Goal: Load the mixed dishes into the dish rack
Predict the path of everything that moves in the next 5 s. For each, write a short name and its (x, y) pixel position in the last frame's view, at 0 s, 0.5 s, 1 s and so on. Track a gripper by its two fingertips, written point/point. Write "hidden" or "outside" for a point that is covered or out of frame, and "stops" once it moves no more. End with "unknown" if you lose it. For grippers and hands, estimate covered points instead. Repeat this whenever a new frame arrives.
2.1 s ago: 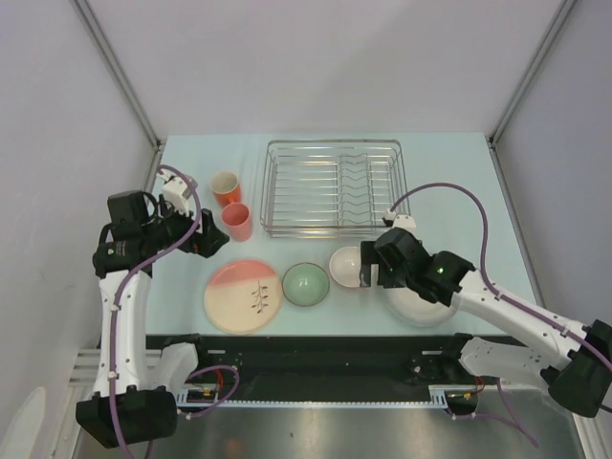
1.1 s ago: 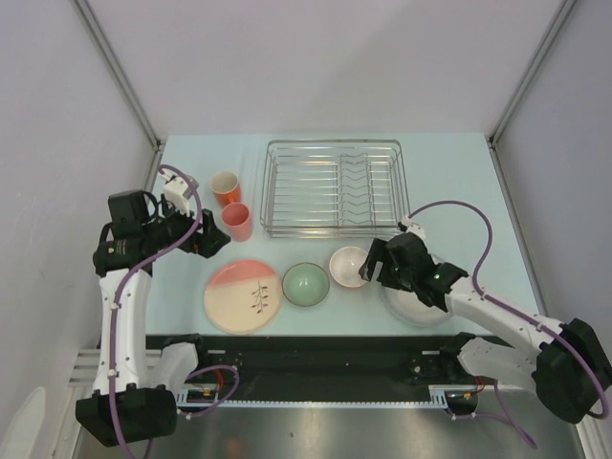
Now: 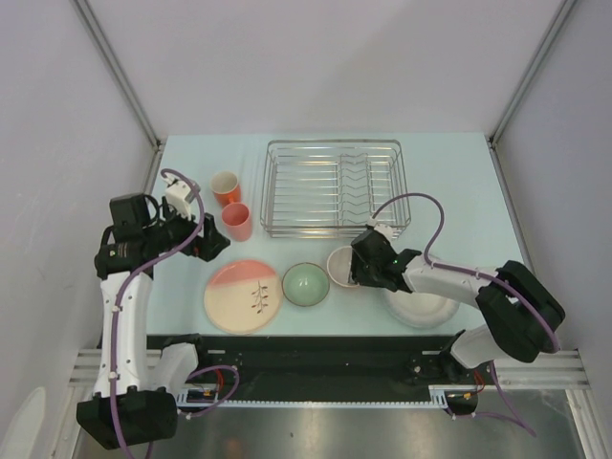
orange bowl with white interior: (347, 267) (340, 273) (362, 190) (390, 154) (386, 156) (383, 171) (383, 178) stops
robot's right gripper: (350, 277)/(366, 279) (358, 274)/(361, 274) (394, 181)/(397, 182) (404, 158)/(406, 158) (401, 156)/(403, 156) (395, 172)/(396, 172) (384, 181)/(402, 176) (340, 219)/(368, 213) (316, 288)/(342, 278) (312, 289)/(335, 282) (312, 289)/(313, 289)

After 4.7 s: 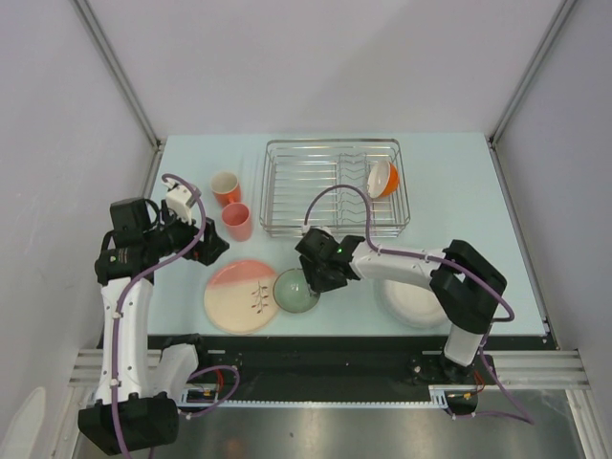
green bowl: (296, 291) (301, 289) hidden hidden hidden hidden hidden (389, 207) stops
robot's left gripper: (200, 231)/(228, 244) (201, 231)/(228, 244) (203, 232)/(230, 244) (204, 233)/(230, 245) (205, 235)/(231, 247) (205, 235)/(231, 247) (205, 235)/(231, 247) (239, 229)/(262, 250) (276, 231)/(294, 256) stops
robot's right gripper: (313, 292)/(329, 287) (320, 284)/(322, 283) (403, 224)/(405, 224) (414, 202)/(416, 202) (416, 196)/(418, 196) (406, 203)/(408, 203) (391, 214)/(417, 210) (427, 228)/(461, 243) (446, 269)/(473, 293) (425, 281)/(451, 304) (399, 280)/(426, 299)

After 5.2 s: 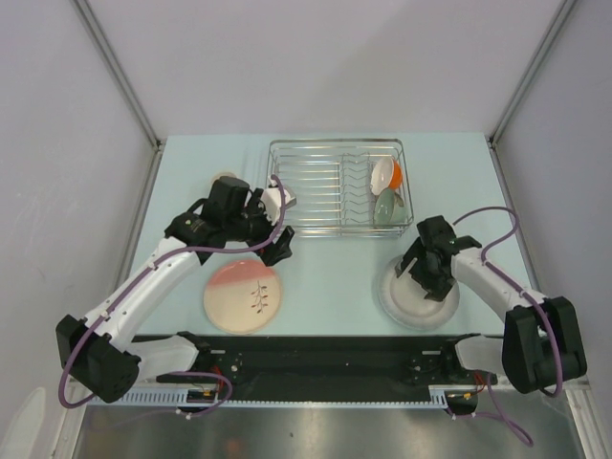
white deep plate: (418, 292) (404, 290) (378, 288) (371, 287) (371, 287) (371, 287) (358, 279) (345, 271) (343, 287) (337, 205) (333, 152)
robot's left gripper: (272, 227)/(291, 253) (270, 225)/(290, 251) (269, 225)/(289, 251) (269, 225)/(288, 251) (268, 227)/(288, 253) (268, 228)/(287, 254) (267, 226)/(287, 253) (266, 226)/(286, 252) (262, 220)/(283, 246) (238, 204)/(261, 222) (242, 209)/(264, 225)
robot's right gripper: (399, 277)/(425, 296) (381, 287)/(409, 300) (350, 285)/(377, 295) (380, 248)/(408, 262) (398, 275)/(428, 289) (388, 286)/(414, 300) (381, 282)/(390, 288) (373, 277)/(374, 279) (361, 288)/(364, 288) (369, 198)/(372, 197) (350, 144)/(352, 142)

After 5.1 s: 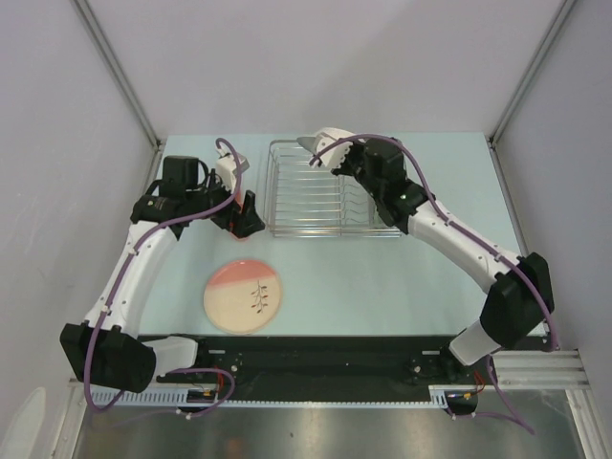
white deep plate: (332, 143) (349, 145) (345, 148) (343, 145) (347, 140) (350, 136) (355, 138) (358, 144) stops
robot's right gripper: (351, 141)/(352, 138) (361, 140)/(362, 138) (352, 142)/(353, 140) (354, 137)/(354, 135) (358, 134)/(359, 131) (361, 131)/(361, 129) (372, 133)/(373, 130) (369, 139)/(370, 136) (368, 142)/(370, 138) (368, 148)/(380, 132) (372, 146)/(388, 130)

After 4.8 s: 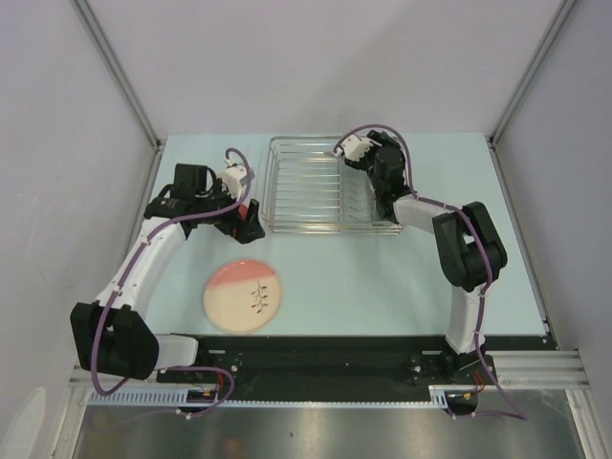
robot's left gripper: (243, 218)/(264, 233) (243, 218)/(264, 233) (243, 219)/(264, 235) (243, 220)/(265, 235) (243, 220)/(264, 235) (237, 216)/(260, 233) (190, 226)/(219, 244) (184, 257)/(210, 272) (185, 271)/(207, 287) (188, 282)/(207, 297) (202, 280)/(213, 290)
robot's right gripper: (370, 148)/(384, 132) (377, 135)/(398, 120) (369, 133)/(392, 119) (349, 142)/(369, 127) (358, 154)/(381, 140) (335, 178)/(366, 162) (331, 250)/(365, 241) (309, 280)/(336, 273) (281, 288)/(300, 282) (268, 287)/(285, 281) (266, 288)/(279, 284)

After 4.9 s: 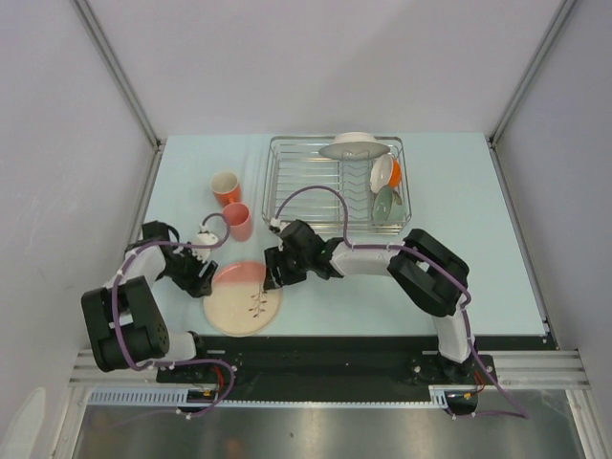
pink and cream plate: (242, 298) (241, 299) (238, 301) (232, 303) (247, 306) (253, 306) (251, 305) (251, 298) (255, 291) (250, 271) (261, 234)
robot's left gripper: (197, 280)/(211, 292) (218, 276)/(219, 278) (220, 275)/(220, 276) (222, 266)/(226, 270) (220, 250)/(236, 272) (228, 252)/(242, 270) (236, 253)/(246, 269) (244, 264)/(246, 276) (245, 268)/(245, 269) (240, 257)/(240, 258) (245, 219)/(245, 221)
robot's right gripper: (265, 289)/(279, 284) (269, 287)/(279, 285) (272, 291)/(277, 290) (273, 297)/(273, 297) (282, 288)/(282, 288) (285, 279)/(285, 279) (282, 276)/(282, 276) (270, 262)/(270, 262) (276, 254)/(276, 254) (260, 223)/(278, 210) (307, 171)/(341, 162)

